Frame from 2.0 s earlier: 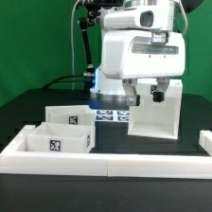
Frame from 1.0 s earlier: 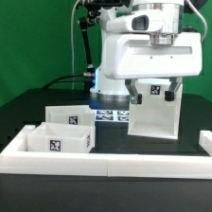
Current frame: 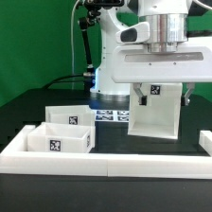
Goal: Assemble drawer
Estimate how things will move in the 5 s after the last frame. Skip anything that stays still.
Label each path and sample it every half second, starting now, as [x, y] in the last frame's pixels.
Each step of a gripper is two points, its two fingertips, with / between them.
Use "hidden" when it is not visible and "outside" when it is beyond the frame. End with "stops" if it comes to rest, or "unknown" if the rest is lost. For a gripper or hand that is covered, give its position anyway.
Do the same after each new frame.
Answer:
white drawer housing: [155, 108] [155, 108] [155, 108] [155, 108] [154, 108] [154, 108] [153, 109] [154, 111] [153, 114] [152, 119] [151, 123]
gripper: [148, 105]/[182, 105] [158, 83]/[192, 82] [160, 78]/[193, 77] [159, 81]/[190, 81] [164, 88]/[193, 88] [170, 90]/[188, 90] [178, 90]/[180, 90] [178, 91]/[180, 91] [182, 96]/[184, 95] [181, 101]/[183, 101] [182, 103]/[184, 103]

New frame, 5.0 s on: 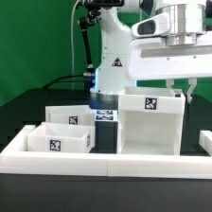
white drawer housing: [151, 123] [154, 122] [163, 121] [174, 121] [181, 122] [188, 124] [192, 128] stops
gripper: [182, 103]/[184, 103] [183, 103]/[185, 102] [194, 103]/[196, 103] [196, 101]/[198, 101] [197, 101]/[199, 101] [203, 106]/[204, 106] [209, 111]/[210, 111] [206, 111]/outside [198, 105]/outside [191, 93]/outside [174, 88]/outside

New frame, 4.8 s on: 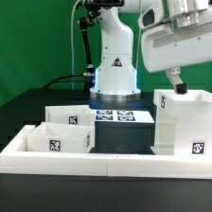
gripper: [185, 92]/outside [167, 88]/[208, 82] [126, 84]/[165, 78] [86, 95]/[123, 92] [81, 104]/[118, 103] [72, 120]/[107, 120] [72, 128]/[107, 129] [69, 143]/[103, 145] [69, 146]/[103, 148] [83, 147]/[89, 147] [85, 147]/[87, 147]

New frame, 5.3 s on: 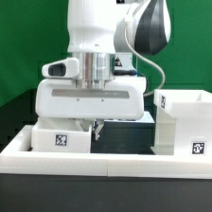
white drawer with knob: [63, 135] [64, 128] [69, 130] [81, 132] [88, 134] [93, 138] [111, 140] [118, 142] [126, 144] [135, 144] [136, 144]
gripper: [89, 141]/[91, 141] [84, 131]/[87, 131] [91, 131]/[93, 131] [94, 131]/[96, 130] [96, 132]/[97, 132] [92, 134]/[93, 134] [111, 136]/[111, 136] [111, 138]/[112, 137] [120, 139]/[120, 138] [127, 140]/[126, 139] [127, 141]/[127, 140]

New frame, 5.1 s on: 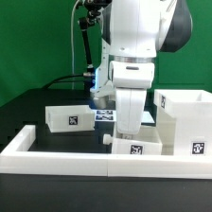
white drawer with knob: [136, 144] [131, 144] [126, 144] [131, 146] [139, 147] [142, 148] [142, 148] [143, 146] [150, 146] [154, 147] [156, 147]
gripper: [127, 141]/[127, 140] [124, 140]/[124, 140] [114, 141]/[114, 140] [123, 142]/[123, 141] [127, 144]/[126, 143] [130, 145]/[130, 144] [129, 144]/[129, 143] [131, 143]/[130, 143] [138, 144]/[138, 143] [139, 144]/[139, 143] [143, 144]/[142, 144]

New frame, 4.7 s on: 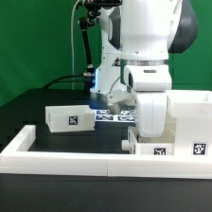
white drawer with knob: [156, 147] [156, 147] [156, 147] [156, 147] [156, 147] [156, 147] [157, 147] [163, 147] [171, 147] [180, 147] [189, 147]
gripper: [143, 144]/[143, 143] [143, 145]/[141, 143] [144, 146]/[139, 135] [138, 130]/[133, 118] [120, 142]/[115, 128] [111, 148]/[107, 133] [128, 153]/[123, 137] [130, 154]/[125, 138] [148, 153]/[139, 139] [149, 153]/[141, 140] [162, 152]/[152, 139]

